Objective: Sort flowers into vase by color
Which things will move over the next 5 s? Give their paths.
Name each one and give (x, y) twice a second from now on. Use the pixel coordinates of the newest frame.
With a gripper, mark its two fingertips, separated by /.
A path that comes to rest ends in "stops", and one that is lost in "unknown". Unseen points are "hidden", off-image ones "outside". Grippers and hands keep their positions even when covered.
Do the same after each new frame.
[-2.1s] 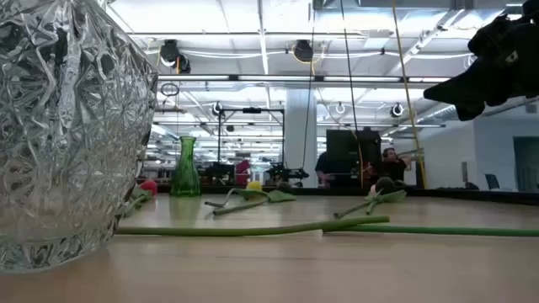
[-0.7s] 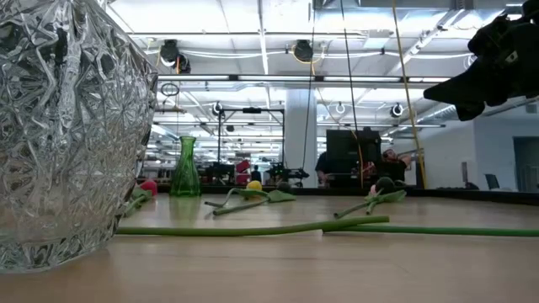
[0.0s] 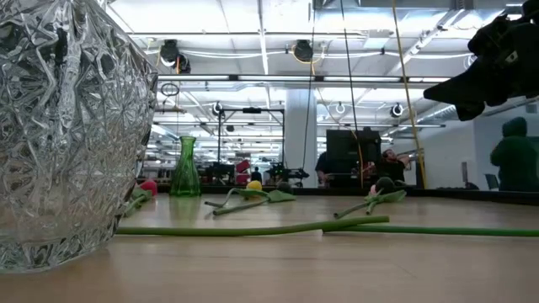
robot's left gripper: (140, 92)/(138, 90) (141, 93)/(140, 91) (145, 80)/(144, 78) (163, 57)/(163, 57) (170, 88)/(170, 88) (170, 94)/(173, 93) (170, 94)/(173, 93) (171, 94)/(174, 93) (165, 111)/(168, 110) (151, 156)/(163, 155) (140, 173)/(158, 174)

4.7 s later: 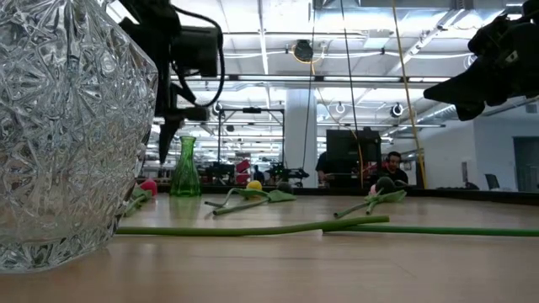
red tulip: (138, 197) (142, 196) (145, 195) (143, 195) (140, 195) (145, 169) (162, 106) (178, 43) (197, 40) (197, 44) (192, 46)
robot's left gripper: (141, 166)/(159, 167) (140, 176)/(158, 178) (147, 198)/(165, 197) (138, 207)/(157, 207) (144, 206)/(145, 206) (142, 182)/(143, 182) (154, 110)/(155, 110) (187, 31)/(187, 31) (206, 3)/(206, 3) (196, 14)/(196, 14) (183, 21)/(183, 21)

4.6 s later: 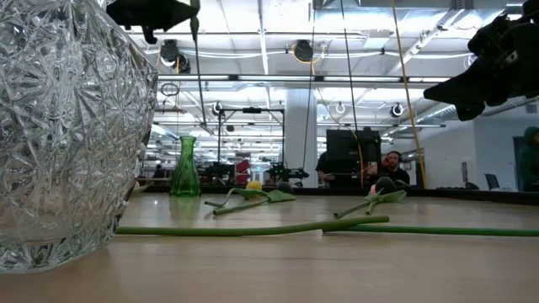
red tulip: (196, 45) (191, 46) (187, 48) (184, 54) (184, 62) (184, 53) (184, 53) (186, 69) (193, 94) (193, 103) (196, 110)
robot's left gripper: (191, 10)/(191, 10) (183, 21)/(183, 21) (185, 42)/(185, 42) (181, 27)/(181, 27) (187, 46)/(187, 46) (184, 32)/(184, 32) (182, 33)/(182, 33) (188, 53)/(188, 53) (200, 78)/(200, 78) (195, 88)/(196, 87) (193, 90)/(197, 86)

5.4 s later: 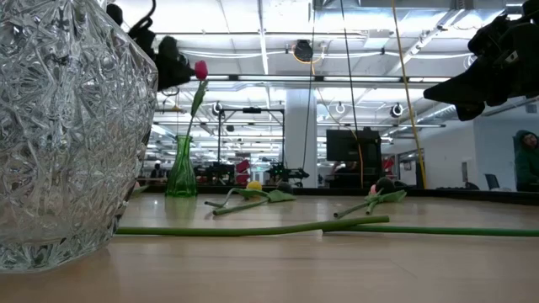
robot's left gripper: (188, 78)/(194, 72) (172, 49)/(176, 41) (166, 55)/(169, 47) (165, 64)/(169, 58) (170, 50)/(174, 41) (194, 67)/(202, 57) (210, 39)/(215, 29) (240, 20)/(245, 10) (239, 27)/(247, 15) (238, 28)/(249, 7) (255, 32)/(271, 17)

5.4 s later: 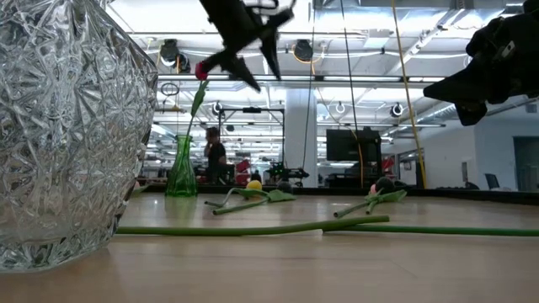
yellow tulip: (243, 194) (243, 194) (243, 194) (244, 193) (251, 176) (248, 102) (217, 8) hidden hidden hidden hidden
robot's left gripper: (257, 94)/(276, 85) (229, 174)/(252, 173) (227, 195)/(250, 196) (240, 195)/(242, 195) (243, 184)/(244, 184) (247, 103)/(248, 103) (227, 3)/(227, 3) outside outside outside outside

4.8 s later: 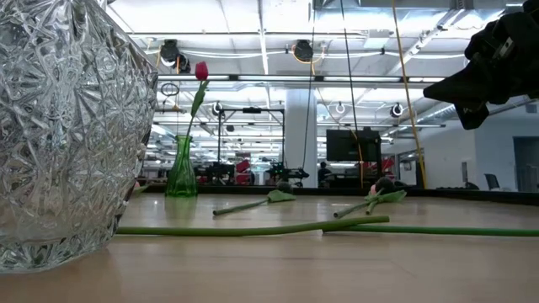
yellow tulip: hidden hidden hidden hidden (57, 61) (56, 73) stops
robot's left gripper: outside outside outside outside outside outside outside (174, 32)/(175, 29) (165, 118)/(166, 118) (165, 123)/(165, 123) (166, 123)/(166, 122)
robot's right gripper: (424, 94)/(424, 94) (424, 94)/(424, 94) (424, 94)/(424, 94) (424, 94)/(424, 94) (424, 94)/(424, 94) (424, 94)/(424, 94) (424, 94)/(424, 94) (422, 88)/(422, 88) (415, 69)/(415, 69) (370, 71)/(370, 71) (369, 116)/(372, 117)

